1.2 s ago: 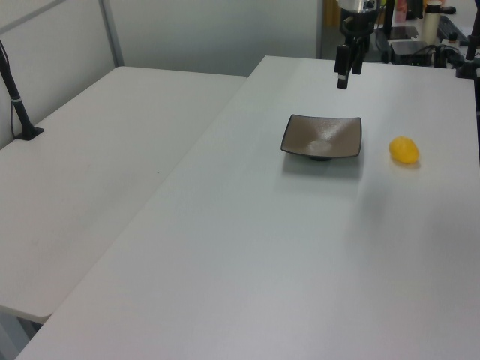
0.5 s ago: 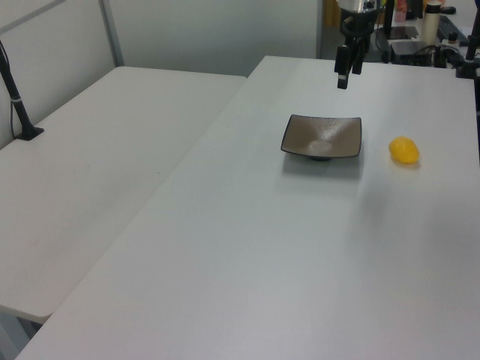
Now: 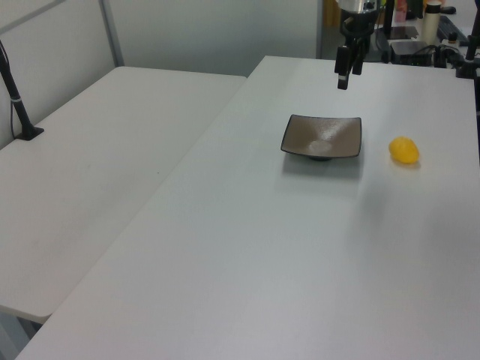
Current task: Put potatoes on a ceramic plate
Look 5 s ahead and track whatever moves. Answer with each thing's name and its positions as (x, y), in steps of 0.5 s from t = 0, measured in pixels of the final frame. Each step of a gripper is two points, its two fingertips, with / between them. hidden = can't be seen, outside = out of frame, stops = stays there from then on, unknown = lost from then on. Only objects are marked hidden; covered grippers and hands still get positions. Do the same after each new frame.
yellow potato: (404, 150) (404, 150) (404, 150) (404, 150) (404, 150) (404, 150) (404, 150) (403, 150) (402, 146) (394, 132) (371, 113)
gripper: (356, 76)/(343, 90) (363, 79)/(349, 93) (391, 77)/(374, 89) (411, 82)/(391, 92) (416, 109)/(395, 119) (413, 126)/(392, 135) (411, 135)/(391, 144) (415, 147)/(396, 158) (412, 152)/(398, 160) (407, 138)/(393, 145) (380, 117)/(365, 118)

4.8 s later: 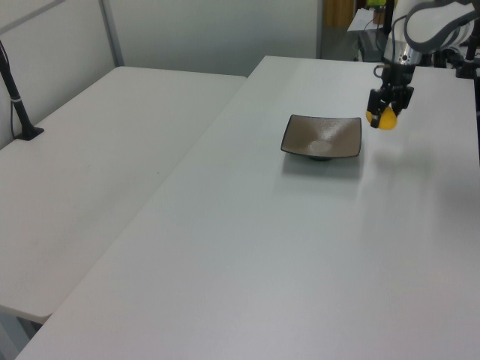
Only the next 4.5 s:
yellow potato: (382, 117) (358, 108) (337, 134) (329, 134) (322, 136) (313, 137) stops
gripper: (392, 125)/(377, 129) (367, 116)/(351, 117) (362, 119)/(340, 120) (361, 118)/(339, 119) (363, 109)/(342, 110) (379, 90)/(362, 97) (368, 89)/(357, 101) (364, 71)/(355, 83) (360, 68)/(352, 80) (357, 77)/(350, 91)

